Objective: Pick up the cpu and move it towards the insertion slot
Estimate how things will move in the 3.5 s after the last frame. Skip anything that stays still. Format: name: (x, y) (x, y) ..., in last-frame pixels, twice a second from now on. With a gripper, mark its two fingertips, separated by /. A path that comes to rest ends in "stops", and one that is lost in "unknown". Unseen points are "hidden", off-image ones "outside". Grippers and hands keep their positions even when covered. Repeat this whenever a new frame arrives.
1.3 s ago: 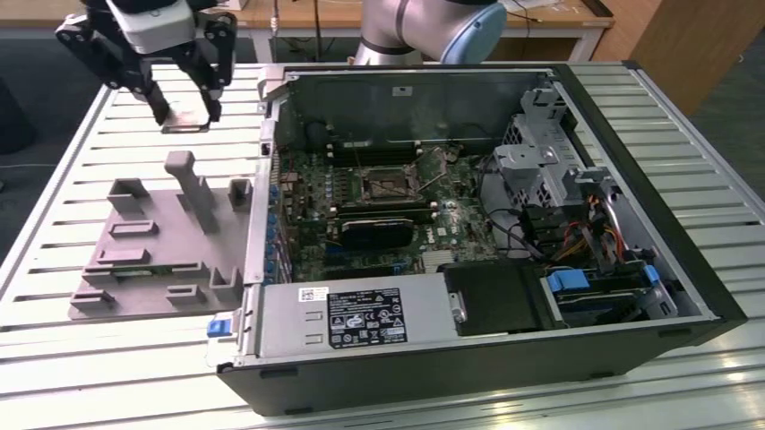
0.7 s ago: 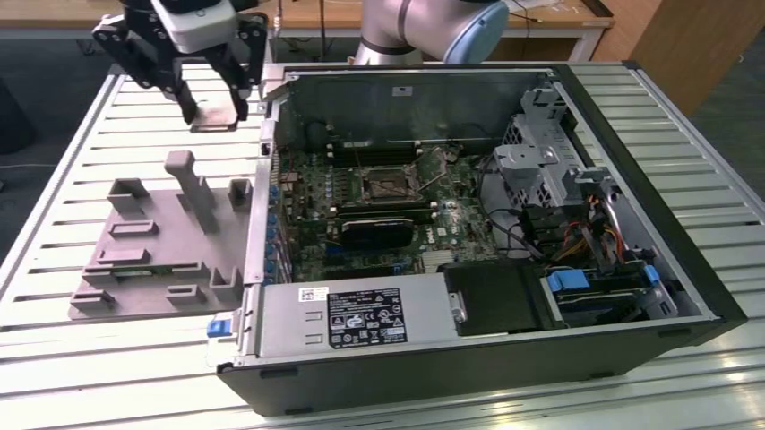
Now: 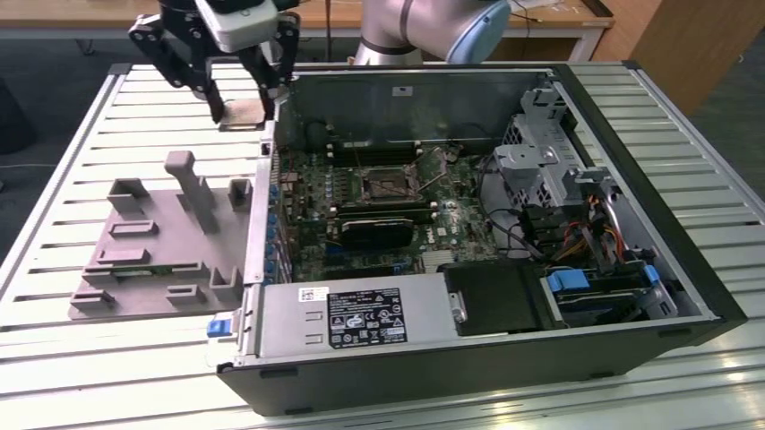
square silver CPU: (243, 113) (273, 112) (302, 111) (324, 111) (345, 111) (365, 110) (380, 109) (394, 109)
black robot gripper: (219, 117)/(269, 115) (247, 116)/(298, 115) (277, 116)/(327, 115) (299, 115)/(349, 114) (320, 115)/(370, 113) (340, 115)/(390, 112) (355, 114)/(405, 112) (369, 114)/(419, 112)

